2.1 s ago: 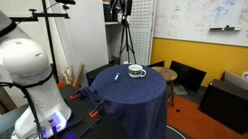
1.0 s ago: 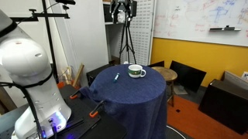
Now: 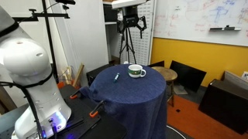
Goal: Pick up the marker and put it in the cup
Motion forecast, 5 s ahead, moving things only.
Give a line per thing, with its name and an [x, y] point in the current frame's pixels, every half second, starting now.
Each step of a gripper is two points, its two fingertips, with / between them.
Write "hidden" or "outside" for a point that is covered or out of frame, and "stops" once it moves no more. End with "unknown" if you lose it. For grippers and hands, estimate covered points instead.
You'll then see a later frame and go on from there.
gripper: [141, 38]/[125, 40] [138, 41]/[124, 44] [137, 41]/[123, 44] [137, 44]/[123, 47] [134, 49]/[121, 51] [128, 52]/[116, 53] [125, 57]/[115, 58] [124, 62]/[113, 63] [124, 65]/[114, 66] [124, 66]/[114, 67] [123, 70]/[113, 71]

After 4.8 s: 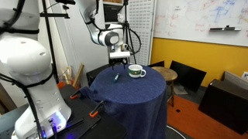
teal and white marker: [116, 78] [116, 78] [116, 78] [116, 78] [116, 78] [116, 78] [116, 78] [116, 78] [116, 77] [117, 73] [117, 68]
gripper: [124, 68]/[114, 70] [122, 71]/[112, 72] [122, 73]/[113, 74] [121, 74]/[112, 75] [121, 74]/[113, 75] [120, 75]/[114, 75] [120, 76]/[114, 76] [119, 76]/[116, 76] [118, 76]/[116, 76] [119, 72]/[117, 72] [119, 67]/[117, 67]

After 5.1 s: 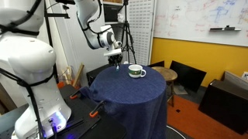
teal and white marker: [117, 68] [120, 64] [123, 63] [127, 62] [129, 61] [131, 60] [132, 60] [134, 60] [134, 59] [132, 59] [133, 62]
gripper: [119, 66]/[117, 67] [121, 63]/[119, 64] [125, 61]/[123, 62] [128, 60]/[126, 61] [131, 59]/[129, 60] [132, 57]/[130, 58] [134, 57]/[132, 58] [135, 56]/[133, 57] [135, 56]/[133, 57] [132, 56]/[130, 57] [133, 58]/[132, 58]

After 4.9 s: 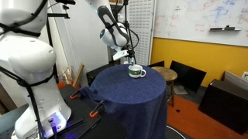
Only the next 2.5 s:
teal and white marker: [133, 61] [134, 64] [136, 69] stops
gripper: [133, 57]/[131, 58] [135, 59]/[132, 60] [136, 58]/[130, 61] [136, 57]/[128, 60] [134, 55]/[127, 58] [134, 53]/[126, 56]

